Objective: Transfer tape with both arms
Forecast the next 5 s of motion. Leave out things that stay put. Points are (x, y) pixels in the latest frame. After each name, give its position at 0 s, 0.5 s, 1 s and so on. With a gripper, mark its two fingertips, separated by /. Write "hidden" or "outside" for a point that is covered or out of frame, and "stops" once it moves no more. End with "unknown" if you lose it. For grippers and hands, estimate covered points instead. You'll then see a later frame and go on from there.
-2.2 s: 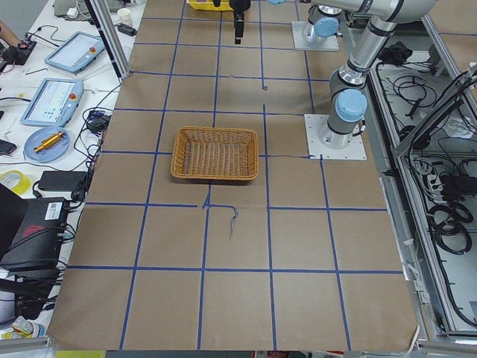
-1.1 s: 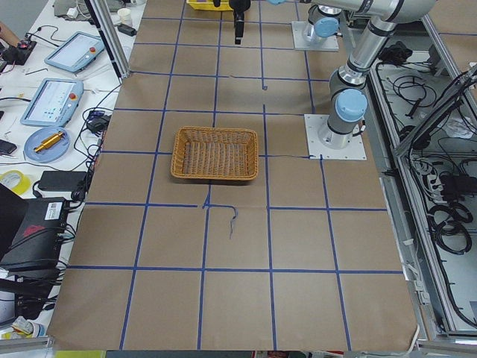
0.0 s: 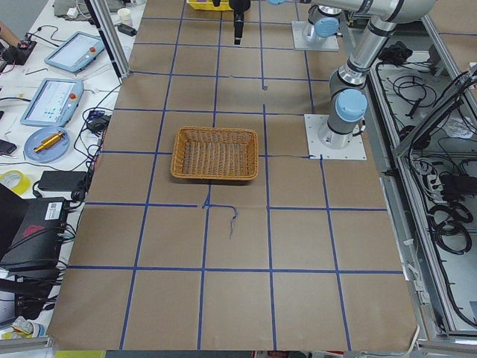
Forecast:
right gripper: (237, 45)/(238, 40) (237, 45)/(238, 40) (237, 45)/(237, 40) (236, 45)/(237, 40) (231, 46)/(232, 42) (227, 48)/(228, 43) stops

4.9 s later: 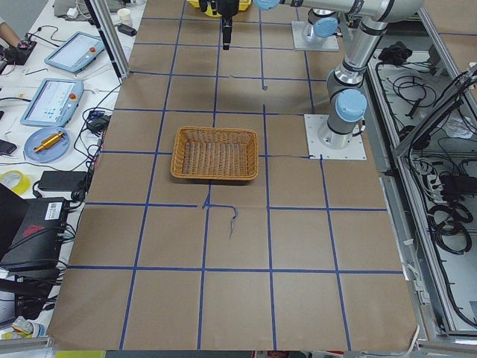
yellow tape roll: (214, 8) (217, 42) (220, 66) (219, 71) (219, 75) (219, 75) (219, 75) (218, 75) (219, 101) (219, 128) (220, 154)
left gripper: (215, 14)/(215, 11) (217, 49)/(217, 46) (218, 67)/(218, 63) (216, 48)/(216, 44) (217, 31)/(217, 27) (222, 19)/(222, 15) outside outside outside outside outside
right gripper: (226, 50)/(227, 46) (224, 54)/(225, 49) (225, 62)/(226, 57) (232, 78)/(232, 73) (235, 86)/(235, 81) (232, 81)/(232, 76) (226, 81)/(226, 77) (220, 82)/(221, 78) (216, 106)/(218, 103) (212, 130)/(215, 128) (208, 154)/(213, 152)

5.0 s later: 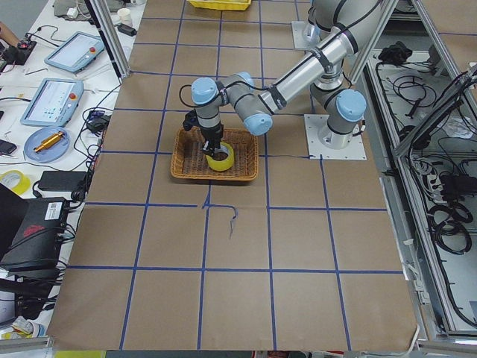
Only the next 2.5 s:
right gripper: (208, 156)/(212, 154) (205, 129)/(210, 125) (211, 94)/(215, 90) (218, 58)/(220, 54) (224, 35)/(224, 32) (227, 38)/(227, 34)

